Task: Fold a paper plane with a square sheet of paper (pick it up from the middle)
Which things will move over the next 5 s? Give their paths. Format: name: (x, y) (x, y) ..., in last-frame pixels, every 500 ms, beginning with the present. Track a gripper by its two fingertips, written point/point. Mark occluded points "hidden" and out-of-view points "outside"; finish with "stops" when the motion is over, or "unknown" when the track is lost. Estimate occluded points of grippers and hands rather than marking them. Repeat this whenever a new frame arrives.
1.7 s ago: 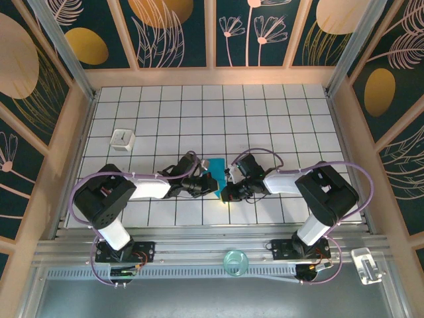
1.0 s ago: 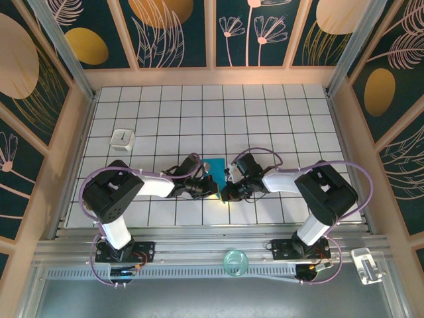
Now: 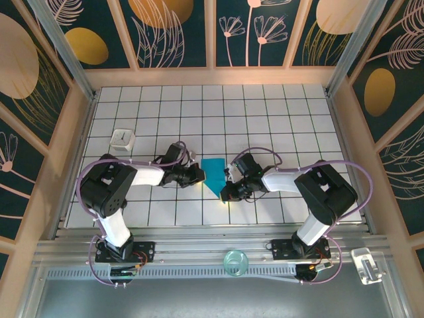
robot's left gripper: (204, 178)/(204, 178) (204, 177)/(206, 177) (207, 183)/(207, 182) (201, 178)/(202, 178) (193, 172)/(197, 170) (197, 179)/(203, 176) (201, 185)/(208, 181) (203, 183)/(211, 179) (205, 180)/(211, 177) (206, 181)/(209, 179) (207, 180)/(207, 180)
robot's right gripper: (222, 200)/(222, 200) (222, 200)/(222, 200) (222, 200)/(222, 200) (222, 200)/(222, 200) (224, 200)/(224, 200) (223, 182)/(223, 182) (226, 185)/(226, 185) stops

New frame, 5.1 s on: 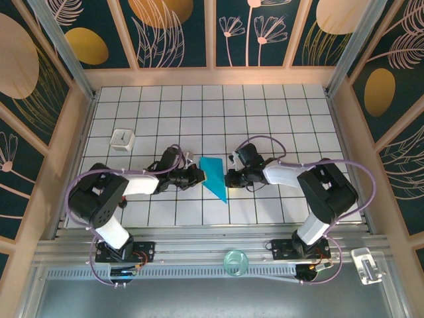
blue folded paper: (214, 177) (208, 175) (207, 174) (206, 177) (206, 178) (207, 176) (216, 180) (216, 183) (218, 185) (220, 186) (222, 186)
robot's right gripper: (226, 183)/(227, 183) (214, 178)/(225, 175) (210, 189)/(223, 184) (209, 184)/(220, 180) (209, 183)/(216, 180) (211, 182)/(214, 181) (217, 184)/(217, 184) (218, 186)/(218, 186) (220, 188)/(220, 188) (224, 189)/(224, 189) (226, 189)/(226, 189)

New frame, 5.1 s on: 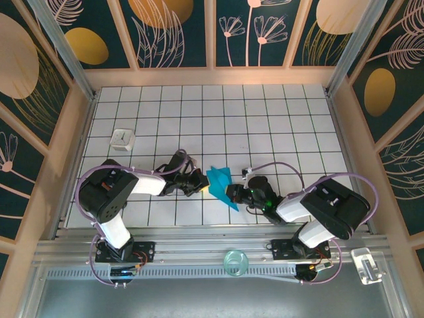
robot's left gripper: (208, 185)/(209, 185) (208, 179)/(209, 178) (216, 180)/(216, 180) (215, 183)/(215, 183) (215, 184)/(215, 183) (215, 183)/(215, 183) (216, 172)/(219, 171) (228, 180)/(229, 179) (229, 181)/(229, 181) (227, 182)/(227, 182) (225, 182)/(225, 182)

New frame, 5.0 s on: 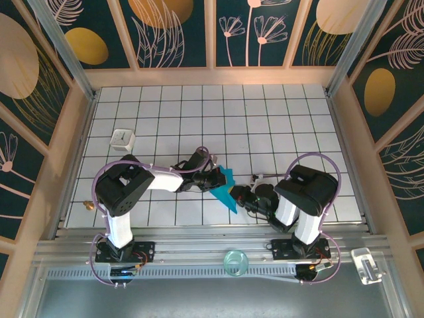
robot's right gripper: (230, 190)/(230, 190) (229, 190)/(230, 191) (232, 192)/(233, 193) (236, 194)/(239, 195) (232, 197)/(235, 198) (233, 196)/(238, 197) (229, 195)/(236, 195) (228, 199)/(233, 199) stops

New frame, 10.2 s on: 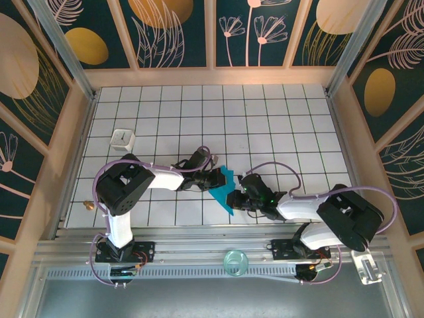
blue folded paper: (223, 187) (221, 183) (220, 180) stops
robot's left gripper: (224, 183)/(224, 183) (223, 181)/(223, 181) (220, 175)/(220, 175) stops
robot's right gripper: (227, 200)/(228, 200) (227, 198)/(228, 198) (225, 191)/(226, 191) (221, 186)/(222, 186) (222, 194)/(223, 194) (225, 197)/(225, 197) (226, 198)/(226, 198) (228, 203)/(228, 203) (231, 207)/(231, 207) (225, 199)/(225, 199) (226, 202)/(226, 202)

